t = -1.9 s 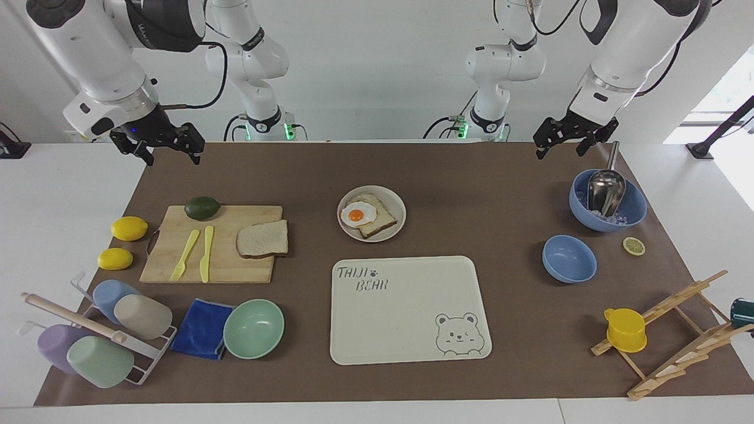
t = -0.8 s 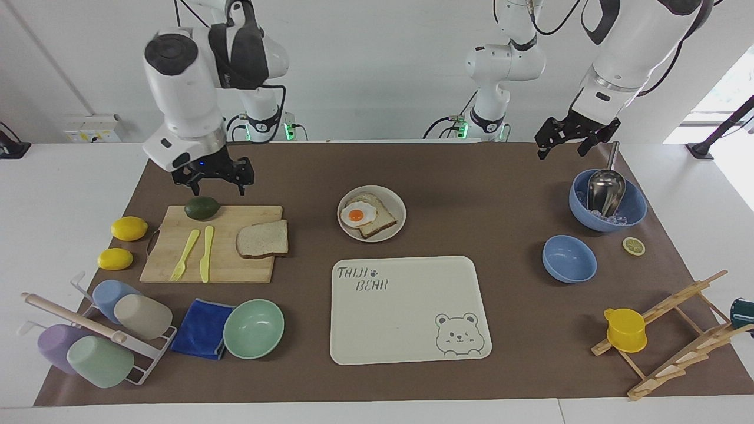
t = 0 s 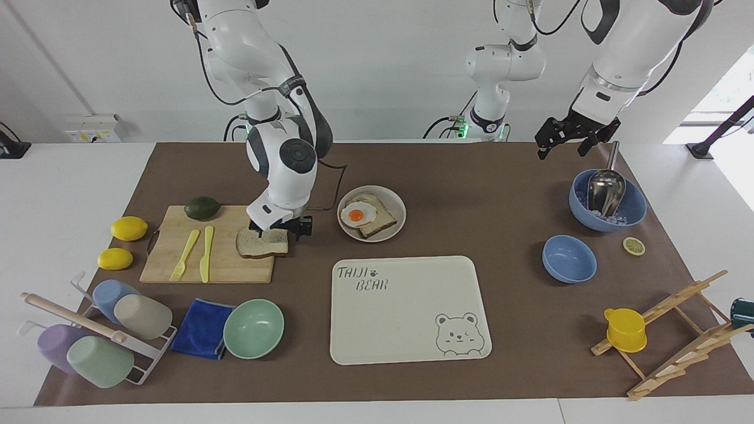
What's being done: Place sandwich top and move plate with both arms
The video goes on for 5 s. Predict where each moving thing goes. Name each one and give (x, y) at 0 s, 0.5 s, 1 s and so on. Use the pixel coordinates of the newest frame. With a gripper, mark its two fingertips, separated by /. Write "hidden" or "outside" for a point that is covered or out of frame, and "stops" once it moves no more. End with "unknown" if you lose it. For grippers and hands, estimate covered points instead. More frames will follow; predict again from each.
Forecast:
plain bread slice: (263, 239) (263, 239) (263, 239) (261, 240) (295, 233) (354, 210) (380, 206) (373, 200) (350, 199) (342, 203) (354, 205)
robot's right gripper: (261, 236)/(295, 239) (267, 234)/(299, 237) (261, 238)/(293, 240) (267, 241)/(282, 241) (279, 232)/(284, 232) (351, 199)/(351, 199) (378, 200)/(378, 200) (370, 193)/(370, 193) (335, 189)/(335, 189) (336, 198)/(336, 198) (353, 202)/(357, 202)

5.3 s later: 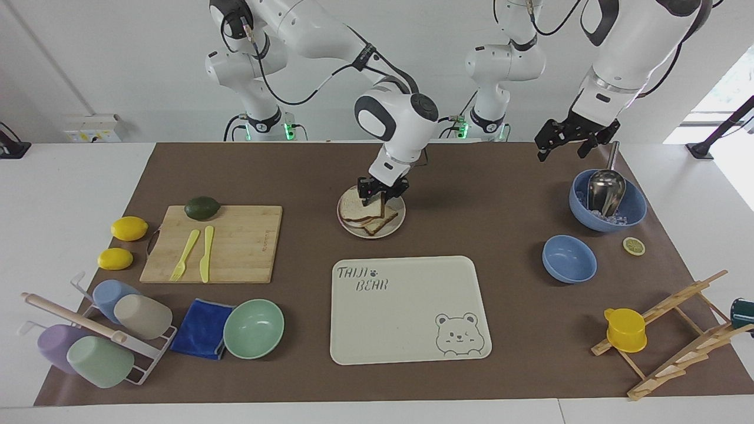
robot's left gripper: (543, 158)/(580, 155) (543, 158)/(580, 155) (537, 169)/(573, 165) (482, 195)/(514, 192) (428, 218)/(458, 214) (407, 215)/(436, 213) (398, 210)/(424, 210) (397, 211)/(419, 211) (397, 212)/(409, 212) (399, 214)/(403, 214) (399, 214)/(403, 214)
robot's right gripper: (365, 205)/(382, 204) (375, 205)/(408, 203) (315, 213)/(352, 214) (242, 182)/(281, 185) (197, 162)/(238, 163) (194, 152)/(235, 153) (182, 150)/(223, 150) (181, 144)/(222, 145) (173, 147)/(213, 148) stops

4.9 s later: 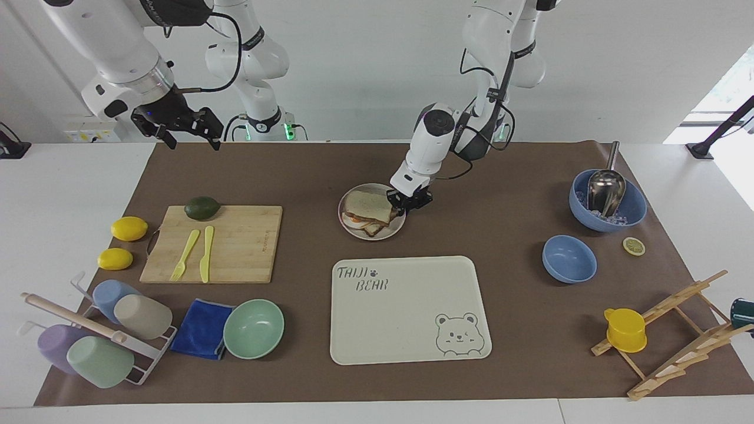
plain bread slice: (368, 206) (369, 210) (378, 217) (384, 225) (389, 248) (389, 283) (403, 296) stops
round white plate: (372, 212) (375, 213) (384, 220) (388, 228) (392, 250) (393, 284) (407, 299) stops
bread slice with fried egg: (370, 216) (373, 218) (381, 226) (387, 235) (391, 257) (391, 291) (404, 304) stops
robot's left gripper: (399, 214)/(403, 214) (403, 213)/(405, 213) (416, 216)/(418, 216) (424, 222)/(425, 221) (427, 243)/(428, 243) (428, 275)/(429, 275) (445, 290)/(446, 289) (445, 291)/(446, 291) (445, 292)/(461, 291) (476, 282)/(505, 279) (522, 237)/(557, 233)

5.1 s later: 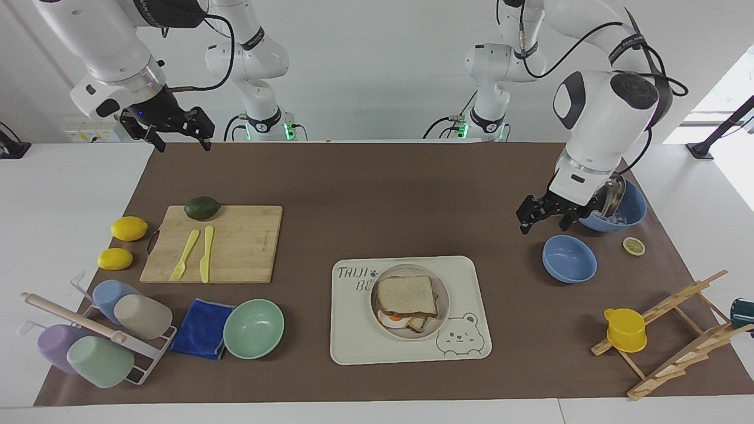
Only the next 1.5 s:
robot's left gripper: (526, 232)/(562, 228) (553, 182)/(590, 177) (550, 160)/(587, 155) (535, 151)/(572, 149)

